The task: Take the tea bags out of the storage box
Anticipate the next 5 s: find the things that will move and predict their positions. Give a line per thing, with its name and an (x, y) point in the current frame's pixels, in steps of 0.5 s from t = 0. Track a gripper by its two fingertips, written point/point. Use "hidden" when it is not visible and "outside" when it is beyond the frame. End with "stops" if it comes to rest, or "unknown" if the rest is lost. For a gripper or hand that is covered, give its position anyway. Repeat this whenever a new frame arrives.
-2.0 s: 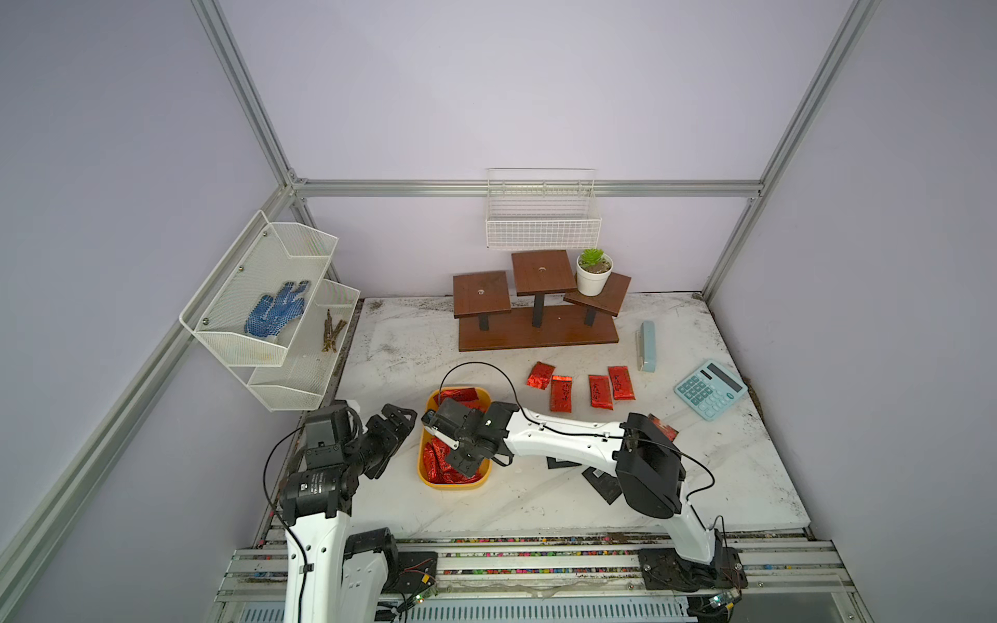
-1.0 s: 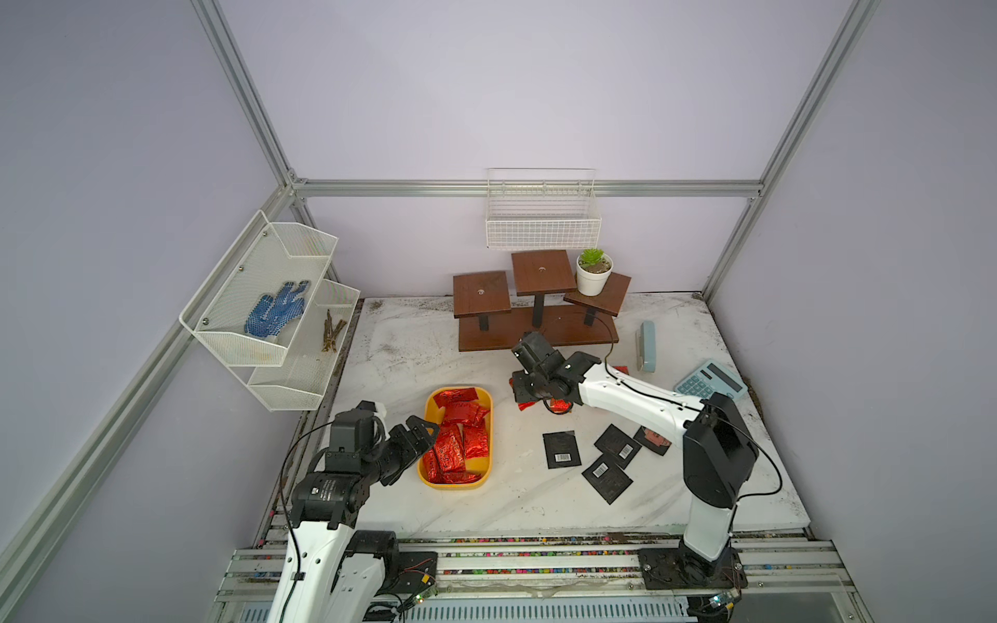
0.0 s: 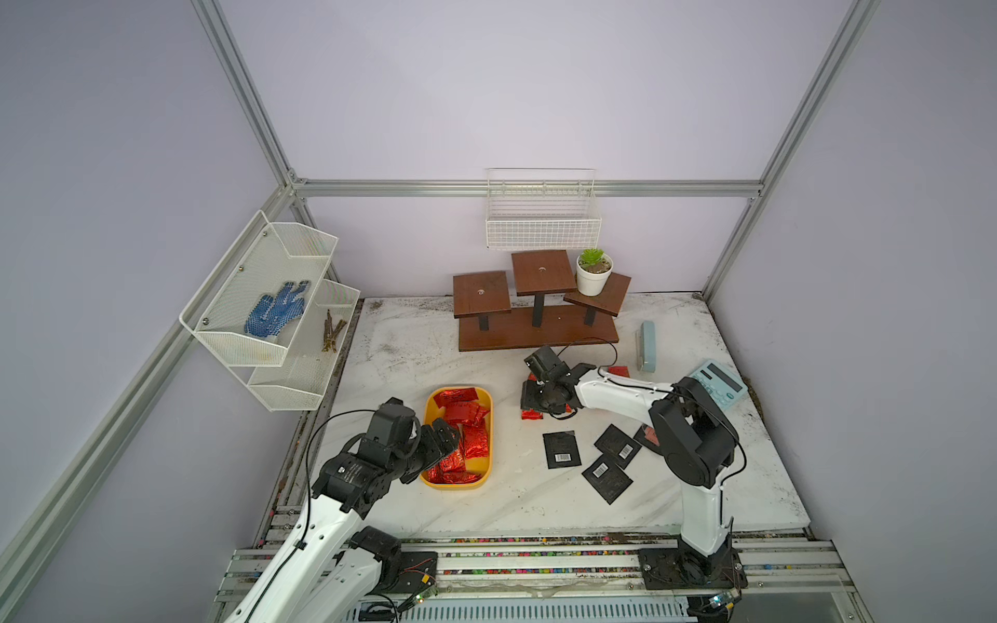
red tea bag: (447, 449) (447, 449) (447, 449) (447, 449) (447, 452) (448, 437) (497, 419) (527, 433) (528, 449) stops
left gripper: (463, 433)/(456, 427) (445, 414)/(439, 405) (425, 397)/(419, 389) (422, 410)/(418, 403) (425, 407)/(421, 402) (429, 407)/(425, 402) (456, 414)/(451, 408) (475, 425)/(471, 416) (477, 435)/(472, 427) (478, 436)/(477, 425) (438, 428)/(481, 422)
right gripper: (522, 397)/(527, 411) (502, 404)/(510, 424) (463, 422)/(477, 445) (442, 433)/(458, 455) (447, 444)/(453, 450) (454, 427)/(458, 433) (504, 411)/(507, 417) (534, 423)/(536, 429) (534, 436)/(536, 442) (530, 424)/(537, 441) (544, 405)/(559, 428)

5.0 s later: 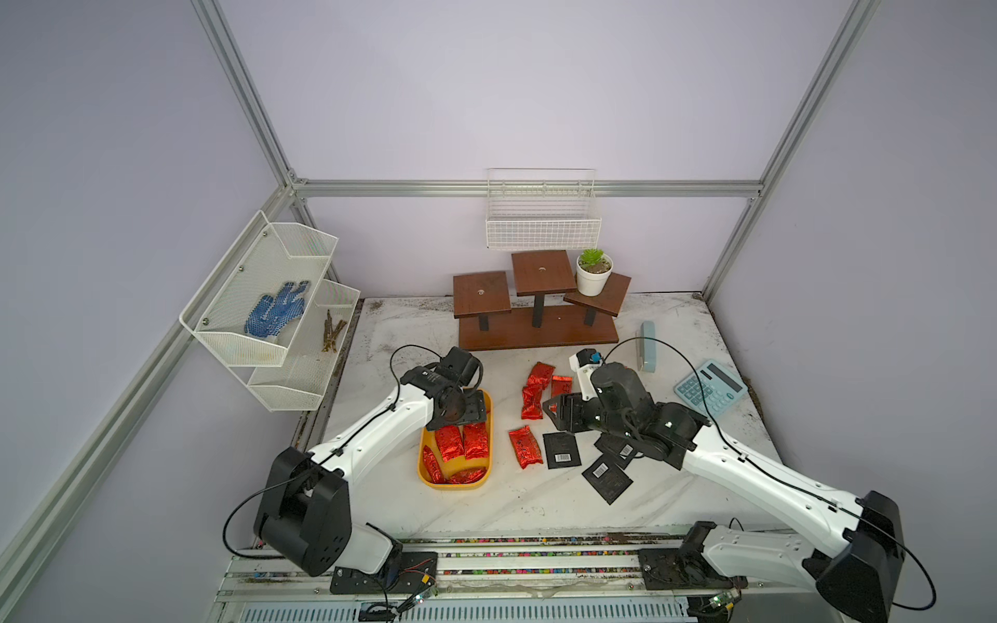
red tea bag: hidden hidden hidden (463, 419) (506, 446) (548, 473) (570, 486) (571, 489) (562, 490) stops
left gripper: (438, 428)/(481, 422) (438, 424)/(484, 423) (444, 423)/(475, 424) (453, 424)/(460, 424) (500, 453)/(505, 450) (547, 482)/(550, 477) (573, 496)/(576, 490) (575, 498)/(578, 491) (557, 484)/(565, 473) (504, 449)/(510, 430) (434, 463)/(466, 457)
right gripper: (544, 405)/(559, 428) (557, 411)/(574, 435) (564, 414)/(581, 440) (565, 416)/(584, 444) (580, 421)/(600, 452) (595, 426)/(615, 459) (606, 430)/(623, 464) (609, 431)/(625, 464) (604, 430)/(623, 464) (571, 429)/(591, 457) (541, 431)/(558, 462)

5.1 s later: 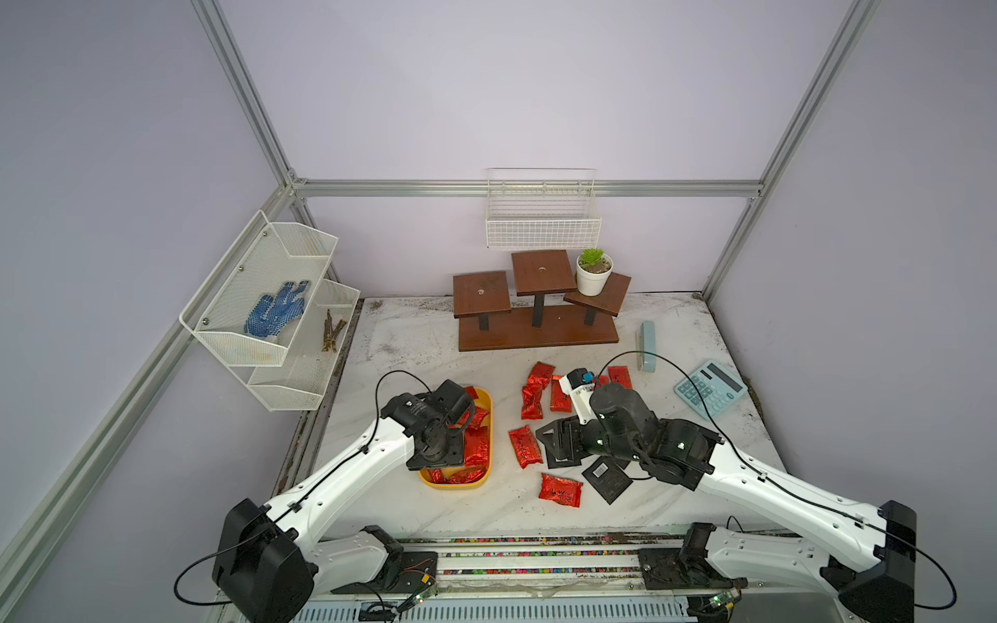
red tea bag: (432, 463) (432, 463) (433, 464) (443, 452) (463, 410) (502, 374) (512, 372) (509, 378) (502, 378) hidden (502, 378)
left gripper: (419, 469)/(458, 466) (419, 476)/(448, 474) (427, 475)/(438, 475) (435, 459)/(442, 459) (467, 411)/(473, 409) (496, 374)/(503, 371) (505, 372)/(512, 369) (486, 377)/(506, 372) (470, 368)/(488, 364) (446, 419)/(443, 407) (419, 431)/(413, 411)
right gripper: (536, 431)/(551, 464) (537, 431)/(552, 463) (541, 434)/(553, 465) (545, 435)/(556, 466) (559, 429)/(579, 460) (574, 431)/(598, 462) (582, 431)/(602, 464) (580, 432)/(600, 466) (553, 430)/(572, 458) (488, 429)/(507, 453) (435, 436)/(449, 459)

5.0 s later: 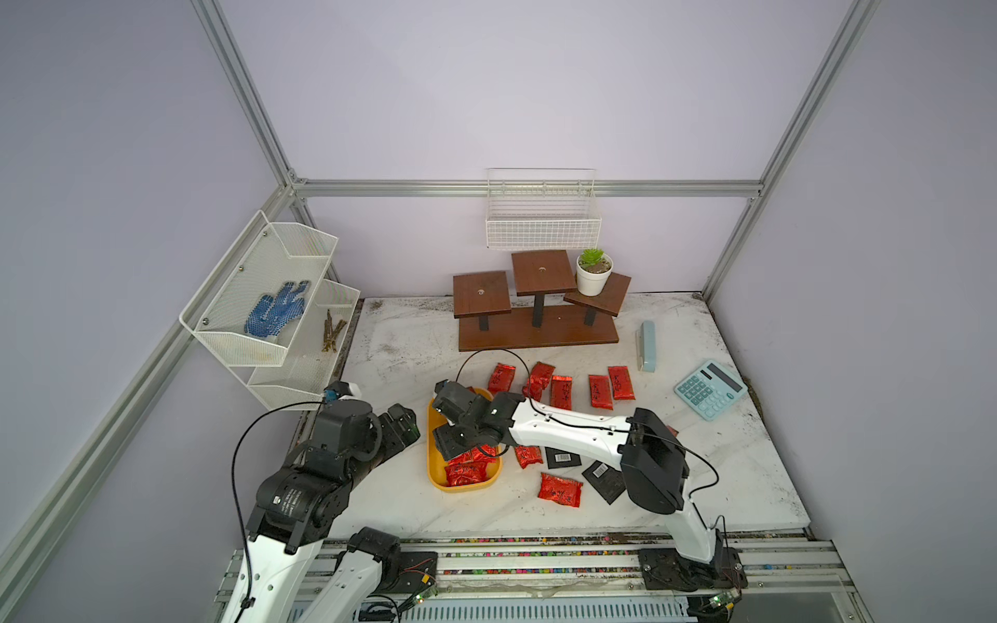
red tea bag: (453, 444) (453, 444) (453, 446) hidden hidden hidden (648, 411) (646, 407) (645, 403) hidden (646, 402)
left gripper: (419, 431)/(413, 411) (414, 446)/(408, 424) (414, 450)/(408, 428) (418, 449)/(413, 428) (461, 445)/(457, 427) (513, 441)/(509, 425) (519, 444)/(517, 428) (509, 446)/(508, 431) (492, 443)/(492, 430) (469, 433)/(465, 421) (434, 410)/(431, 399)
right gripper: (435, 436)/(449, 459) (432, 445)/(446, 463) (439, 457)/(448, 465) (438, 456)/(445, 462) (519, 435)/(524, 441) (622, 410)/(625, 416) (639, 403)/(645, 411) (639, 394)/(647, 406) (627, 386)/(641, 405) (563, 382)/(574, 404) (495, 410)/(508, 435)

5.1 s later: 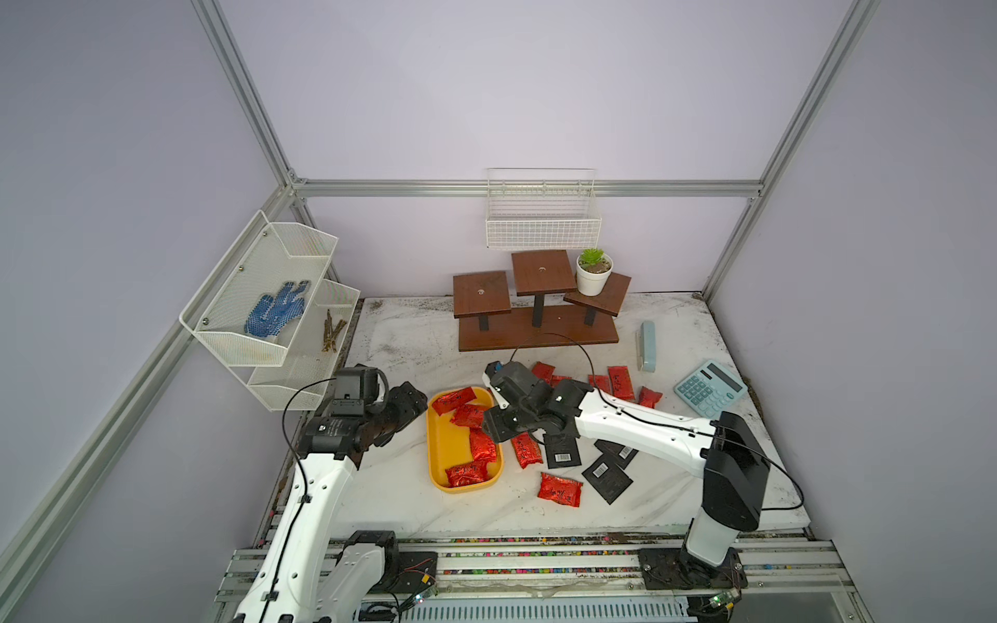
red tea bag: (470, 416) hidden hidden hidden hidden hidden hidden (618, 449) (637, 473) stops
left gripper: (427, 405)/(424, 394) (419, 413)/(418, 400) (410, 418)/(408, 404) (409, 423)/(407, 409) (410, 425)/(408, 410) (415, 425)/(413, 411) (433, 424)/(430, 416) (444, 420)/(443, 412) (448, 420)/(447, 412) (455, 425)/(459, 417) (451, 440)/(480, 432)
right gripper: (481, 417)/(495, 442) (447, 435)/(464, 453) (442, 431)/(460, 449) (444, 429)/(458, 443) (451, 430)/(459, 436) (472, 424)/(478, 430) (554, 431)/(558, 438) (610, 454)/(615, 460) (625, 464)/(632, 474) (619, 447)/(635, 470) (608, 418)/(622, 443)

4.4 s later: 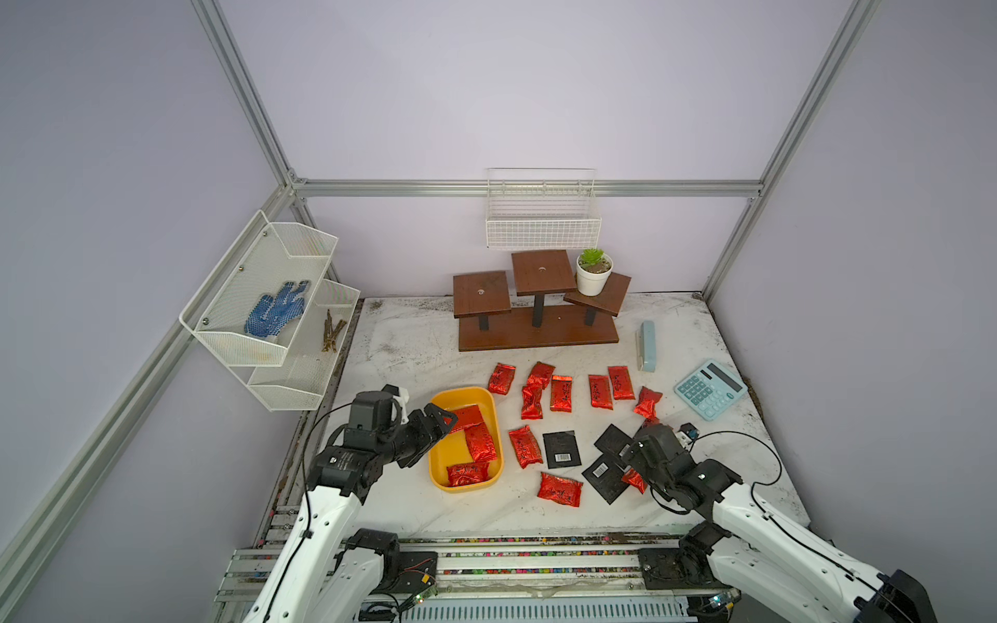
yellow storage box: (464, 439) (464, 439) (464, 439) (465, 439) (461, 441) (450, 443) stops
red tea bag: (481, 442) (481, 442) (481, 442) (476, 446) (457, 452) (438, 449) (441, 428) (469, 414) (503, 407) stops
red tea bag: (467, 473) (467, 473) (467, 473) (470, 473) (465, 473) (452, 475) stops
left gripper: (456, 422)/(455, 414) (452, 437)/(476, 429) (447, 452)/(497, 444) (460, 452)/(485, 448) (451, 456)/(461, 455) (432, 454)/(440, 452) (438, 432)/(446, 431) (466, 417)/(474, 415) (496, 410)/(504, 409) (487, 408)/(517, 401) (435, 423)/(480, 410)
right gripper: (622, 453)/(637, 475) (610, 424)/(625, 449) (598, 394)/(612, 422) (598, 396)/(612, 424) (594, 399)/(609, 426) (593, 401)/(608, 429) (594, 403)/(609, 431) (587, 412)/(606, 439) (576, 426)/(601, 452) (573, 428)/(598, 453) (537, 434)/(559, 457)

